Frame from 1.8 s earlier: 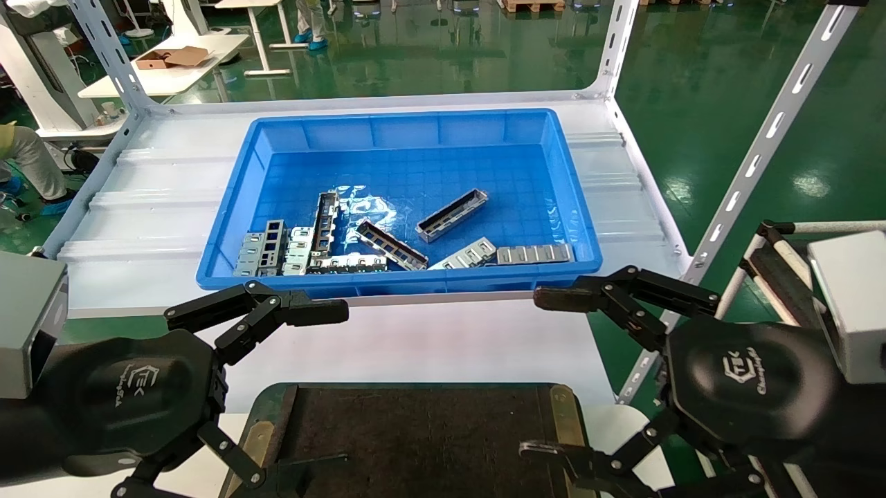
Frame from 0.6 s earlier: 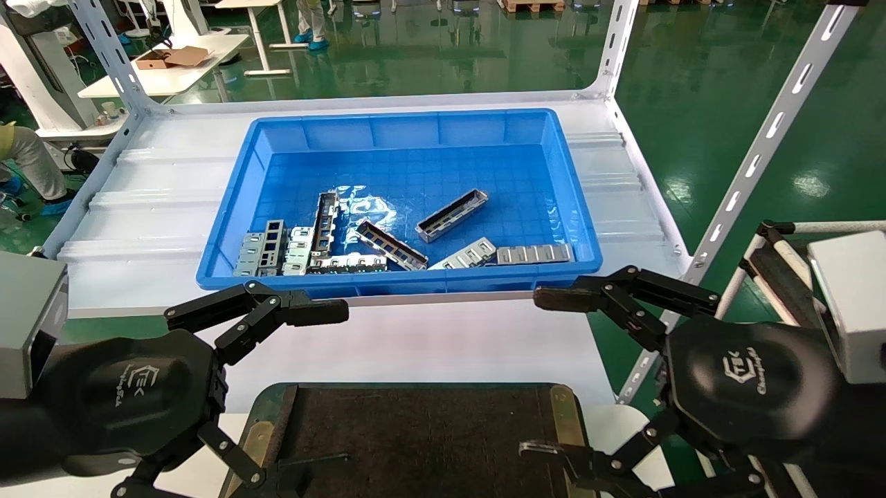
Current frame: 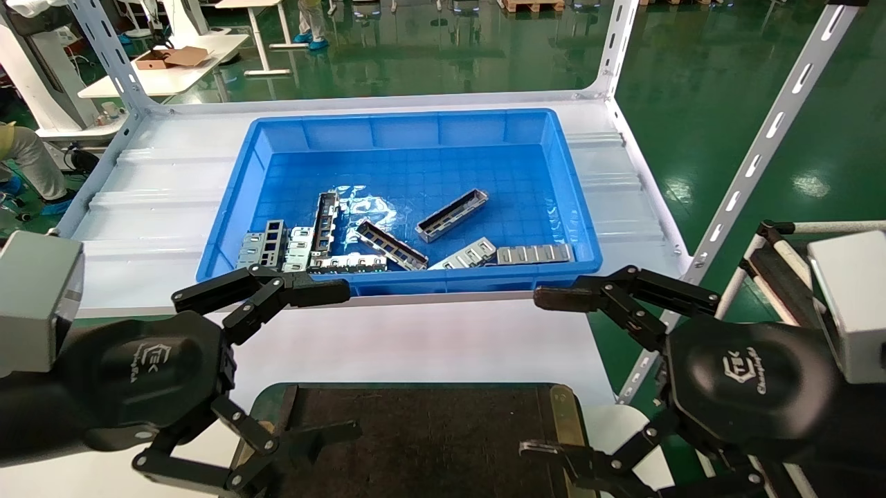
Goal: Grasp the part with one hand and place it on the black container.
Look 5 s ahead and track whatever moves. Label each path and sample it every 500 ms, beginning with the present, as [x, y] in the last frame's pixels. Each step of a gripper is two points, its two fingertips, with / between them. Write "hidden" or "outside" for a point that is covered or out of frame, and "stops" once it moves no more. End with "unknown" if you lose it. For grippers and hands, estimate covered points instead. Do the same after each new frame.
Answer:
silver metal connector part: [451, 216] [451, 216] [451, 216] [451, 216] [451, 216] [451, 216] [451, 216] [451, 216] [456, 194] [471, 172] [504, 198]
robot's left gripper: [350, 409]/[342, 300] [397, 340]/[375, 258] [438, 263]/[406, 206] [459, 224]/[423, 182] [464, 219]/[429, 184] [455, 225]/[419, 193] [450, 225]/[416, 198] [443, 225]/[422, 209] [441, 214]/[431, 207] [456, 181]/[446, 173] [475, 210]/[467, 199]
robot's right gripper: [579, 436]/[580, 317] [579, 436]/[580, 317] [579, 436]/[580, 317] [579, 436]/[580, 317] [579, 436]/[580, 317] [579, 436]/[580, 317] [573, 428]/[575, 322] [561, 405]/[564, 337] [555, 379]/[556, 358] [555, 371]/[555, 365] [555, 371]/[555, 365]

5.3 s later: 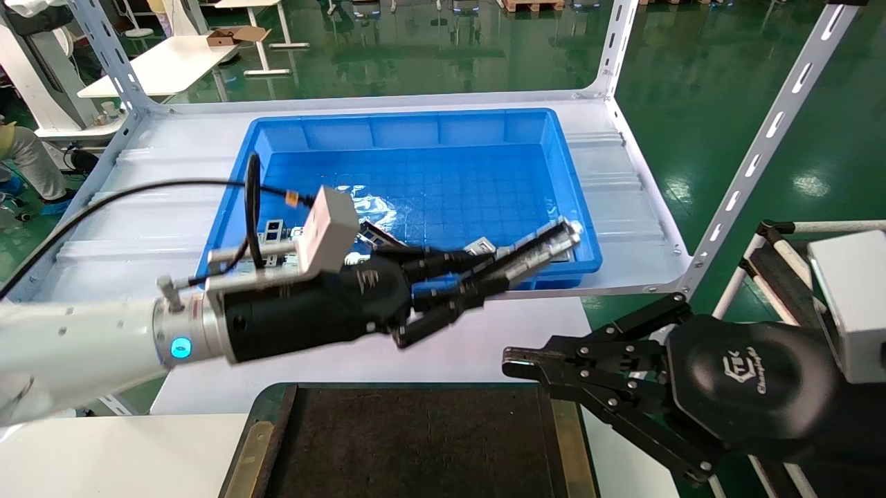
silver metal connector part: [525, 257] [513, 373] [497, 421] [478, 424] [466, 423] [462, 421] [456, 424] [454, 427] [454, 430] stops
robot's left gripper: [486, 279]/[478, 264] [492, 402]/[483, 387] [484, 451]/[474, 440] [474, 450]/[462, 445] [466, 438]/[454, 436] [464, 436]/[452, 435] [457, 441]/[446, 441] [456, 445]/[445, 445] [456, 448]/[444, 448] [461, 441]/[439, 442] [467, 432]/[430, 428]
robot's right gripper: [555, 371]/[555, 365] [555, 371]/[555, 365] [555, 371]/[555, 365] [555, 371]/[555, 365] [555, 371]/[555, 365] [555, 371]/[555, 365] [555, 371]/[555, 365] [555, 371]/[555, 365] [555, 373]/[555, 363] [557, 390]/[559, 349] [567, 418]/[570, 328]

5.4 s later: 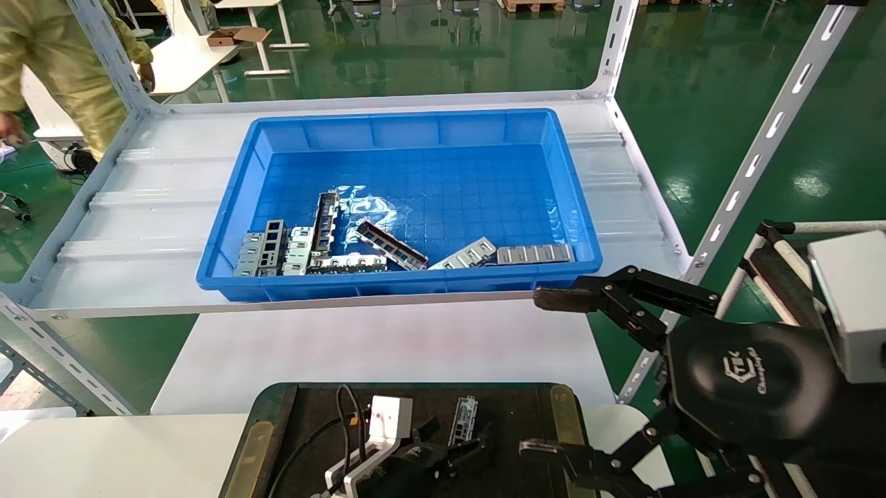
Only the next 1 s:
robot's left gripper: [480, 434]/[437, 424] [461, 453]/[418, 427] [432, 485]/[395, 445]

